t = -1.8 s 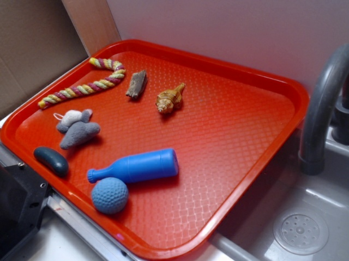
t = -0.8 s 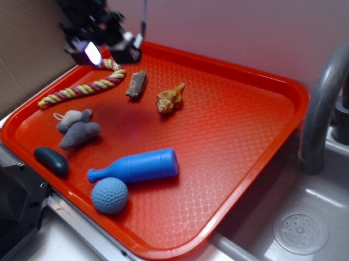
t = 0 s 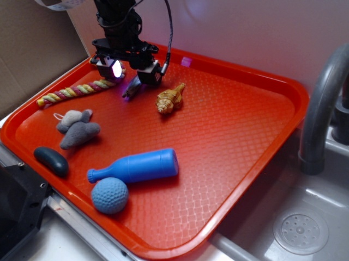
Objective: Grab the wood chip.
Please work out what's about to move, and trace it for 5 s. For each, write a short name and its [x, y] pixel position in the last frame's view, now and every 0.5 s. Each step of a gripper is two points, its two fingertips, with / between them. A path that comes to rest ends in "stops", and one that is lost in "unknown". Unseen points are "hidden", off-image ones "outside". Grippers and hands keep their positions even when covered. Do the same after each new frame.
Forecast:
wood chip: [134, 86] [134, 86] [134, 86] [136, 88] [138, 89] [134, 90] [128, 96] [125, 106] stops
robot's right gripper: [117, 71]/[149, 74] [126, 77]/[157, 82] [129, 81]/[161, 88] [134, 89]/[158, 95] [140, 90]/[156, 95] [141, 90]/[155, 95] [126, 74]/[138, 77] [84, 5]/[94, 4] outside [68, 33]/[98, 37] [85, 62]/[113, 69]

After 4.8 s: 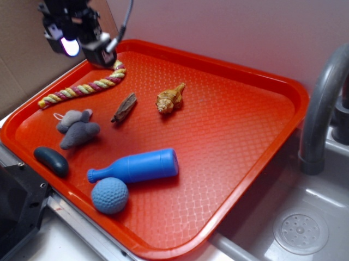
wood chip: [124, 108] [124, 108] [124, 108] [124, 108] [124, 108] [124, 108] [125, 109] [121, 110] [119, 110] [116, 110] [111, 93]
robot's right gripper: [82, 50]/[111, 58] [85, 73]/[109, 79] [95, 84]/[119, 93] [98, 91]/[125, 98] [106, 97]/[136, 103] [117, 99]/[147, 106] [124, 102]/[152, 109] [125, 103]/[146, 107] [126, 102]/[142, 106] [125, 100]/[141, 104] [121, 88]/[135, 91]

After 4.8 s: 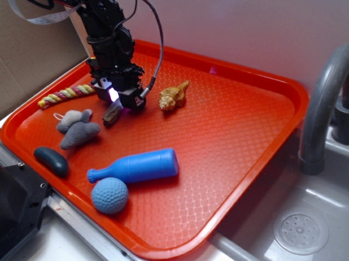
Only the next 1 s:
wood chip: [115, 110] [105, 67] [95, 23]
robot's right gripper: [124, 97]/[139, 100] [117, 64]/[130, 65] [109, 6]/[123, 4]

